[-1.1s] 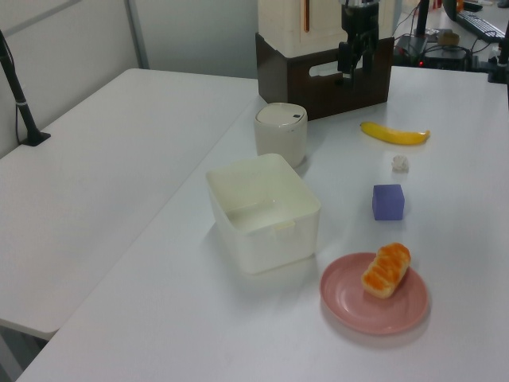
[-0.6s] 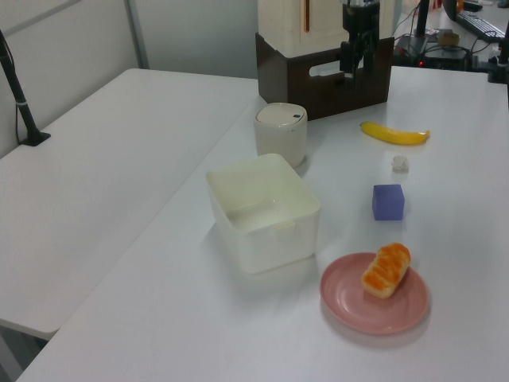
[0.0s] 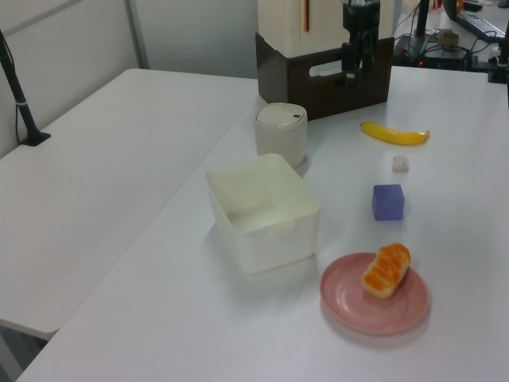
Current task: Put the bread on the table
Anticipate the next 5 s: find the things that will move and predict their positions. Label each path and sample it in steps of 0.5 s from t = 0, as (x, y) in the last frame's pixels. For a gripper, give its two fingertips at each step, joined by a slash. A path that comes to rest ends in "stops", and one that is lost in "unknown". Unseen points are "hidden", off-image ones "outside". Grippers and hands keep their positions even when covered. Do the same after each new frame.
orange-topped bread roll: (387, 271) (387, 271) (387, 271) (387, 271) (387, 271) (386, 271) (385, 271) (378, 263) (368, 237) (360, 169) (353, 160)
gripper: (367, 73)/(354, 87) (365, 78)/(355, 89) (366, 121)/(362, 138) (370, 162)/(375, 182) (368, 202)/(396, 220) (372, 229)/(411, 242) (377, 257)/(414, 274) (379, 266)/(396, 279) (364, 233)/(374, 243) (360, 160)/(367, 168) (350, 152)/(355, 166)

